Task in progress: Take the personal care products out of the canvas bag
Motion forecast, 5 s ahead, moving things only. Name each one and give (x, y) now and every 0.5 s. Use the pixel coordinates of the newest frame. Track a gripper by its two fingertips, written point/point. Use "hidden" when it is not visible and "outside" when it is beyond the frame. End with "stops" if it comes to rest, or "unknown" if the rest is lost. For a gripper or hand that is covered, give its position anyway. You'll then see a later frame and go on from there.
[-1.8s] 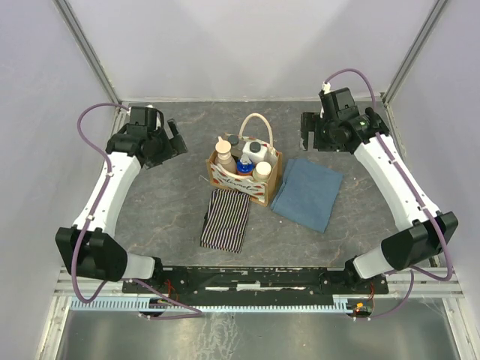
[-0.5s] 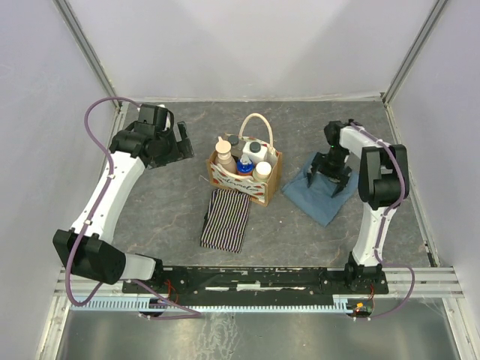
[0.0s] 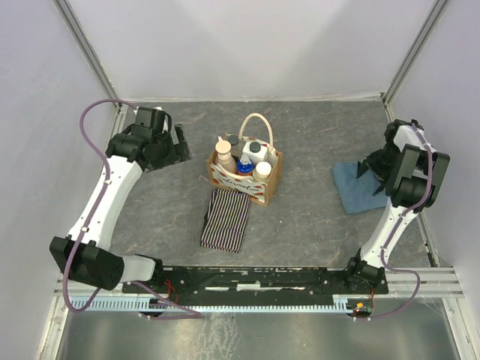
blue cloth: (370, 185) (379, 184) (385, 184) stops
striped cloth: (226, 220) (226, 220) (226, 220) (226, 220) (226, 220) (194, 213) (161, 205) (135, 198) (129, 189) stops
robot's left gripper: (163, 165)/(189, 157) (161, 167)/(187, 159) (186, 190)/(212, 186) (205, 218)/(230, 217) (217, 221)/(240, 222) (198, 219)/(221, 213) (155, 212)/(172, 195) (130, 206)/(140, 187) (125, 186)/(134, 165) (160, 161)/(177, 144) (182, 159)/(204, 147)
robot's right gripper: (359, 178)/(374, 195) (369, 159)/(387, 173) (298, 182)/(323, 181) (301, 189)/(327, 187) (304, 186)/(330, 184) (309, 185)/(335, 181) (312, 181)/(340, 178) (314, 185)/(342, 183) (305, 193)/(332, 192) (293, 186)/(319, 183) (257, 151)/(275, 147)

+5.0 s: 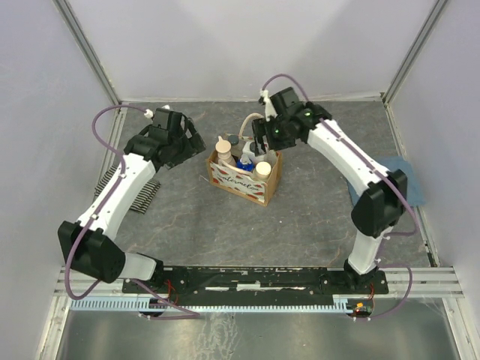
watermelon print canvas bag: (245, 170) (245, 170) (244, 171) (234, 183) (231, 186) stops
pale green bottle with cream cap: (261, 177) (261, 177) (260, 178) (251, 190) (248, 193) (249, 191) (257, 171) (285, 163) (307, 174) (301, 163) (301, 163)
white bottle with dark cap: (254, 159) (254, 159) (253, 160) hidden hidden (239, 175) stops
orange and blue bottle: (245, 170) (245, 170) (244, 172) (233, 184) (229, 188) stops
clear bottle with dark cap: (235, 152) (235, 152) (235, 152) (223, 163) (218, 169) stops
beige pump bottle: (225, 157) (225, 157) (226, 159) (214, 171) (210, 177) stops
robot's left gripper: (183, 159)/(204, 148) (215, 163)/(237, 157) (225, 167)/(225, 167) (208, 178)/(208, 178) (200, 181)/(211, 177) (201, 183)/(211, 180) (202, 185)/(213, 182) (204, 186)/(215, 182) (208, 186)/(219, 182) (210, 187)/(218, 184) (213, 189)/(214, 188)
robot's right gripper: (255, 154)/(274, 149) (256, 173)/(274, 165) (256, 174)/(275, 166) (244, 190)/(261, 179) (244, 191)/(255, 184) (245, 191)/(256, 184) (243, 162)/(256, 154) (289, 138)/(303, 133) (302, 160)/(316, 158) (289, 153)/(313, 150) (240, 162)/(256, 153)

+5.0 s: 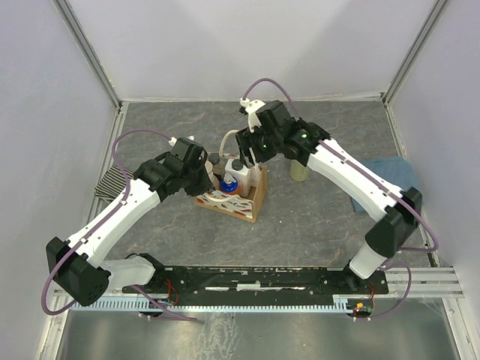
white bottle with dark cap: (238, 177) (239, 177) (239, 177) (243, 175) (253, 154) (287, 156) (305, 173) (309, 183) (292, 193) (284, 199) (286, 201)
robot's left gripper: (213, 189)/(214, 188) (212, 191)/(213, 191) (212, 192)/(213, 191) (211, 193)/(212, 193) (210, 195)/(212, 194) (210, 195)/(212, 194) (211, 196)/(213, 196) stops
robot's right gripper: (241, 161)/(257, 151) (235, 172)/(247, 161) (233, 176)/(243, 166) (234, 175)/(243, 166) (241, 149)/(251, 140) (283, 135)/(296, 127) (302, 168)/(315, 164) (301, 168)/(317, 164) (279, 169)/(299, 162) (233, 172)/(248, 160) (264, 189)/(280, 178)

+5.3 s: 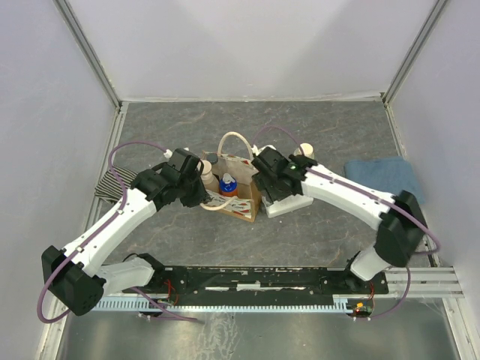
white bottle with dark cap: (286, 201) (286, 201) (289, 202) (302, 205) hidden hidden hidden hidden hidden hidden hidden
robot's right gripper: (270, 200)/(287, 191) (260, 197)/(277, 190) (274, 207)/(292, 200) (291, 219)/(311, 216) (275, 228)/(291, 232) (279, 225)/(294, 232) (287, 219)/(300, 225) (298, 217)/(307, 221) (305, 198)/(314, 201) (313, 184)/(323, 187) (313, 174)/(323, 177)

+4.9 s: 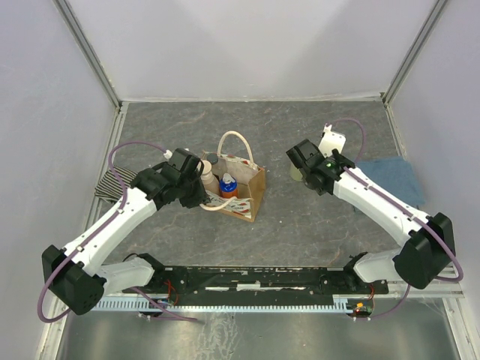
orange and blue bottle: (229, 188) (229, 188) (229, 188) (229, 188) (229, 188) (229, 188) (229, 188) (230, 189) (240, 178) (268, 144) (287, 171)
robot's right gripper: (314, 175)/(323, 178) (315, 169)/(324, 173) (319, 161)/(328, 164) (321, 157)/(329, 160) (309, 145)/(322, 149) (267, 148)/(277, 147) (227, 180)/(244, 170) (223, 197)/(235, 187) (230, 180)/(243, 170) (263, 144)/(279, 135) (282, 178)/(296, 172)

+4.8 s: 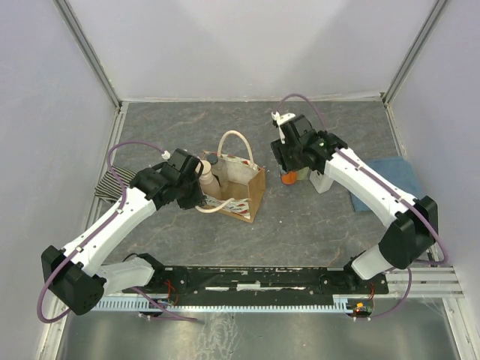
clear bottle with dark cap: (217, 171) (217, 171) (217, 173) (217, 174) (217, 176) (217, 176) (223, 170) (241, 161) (272, 168) (303, 184) (308, 185)
robot's right gripper: (281, 168)/(296, 161) (275, 174)/(295, 167) (245, 153)/(265, 142) (217, 175)/(231, 162) (212, 180)/(225, 168) (208, 172)/(216, 163) (216, 173)/(224, 163) (234, 153)/(244, 142) (270, 156)/(283, 146) (294, 172)/(308, 167) (304, 168)/(318, 166)

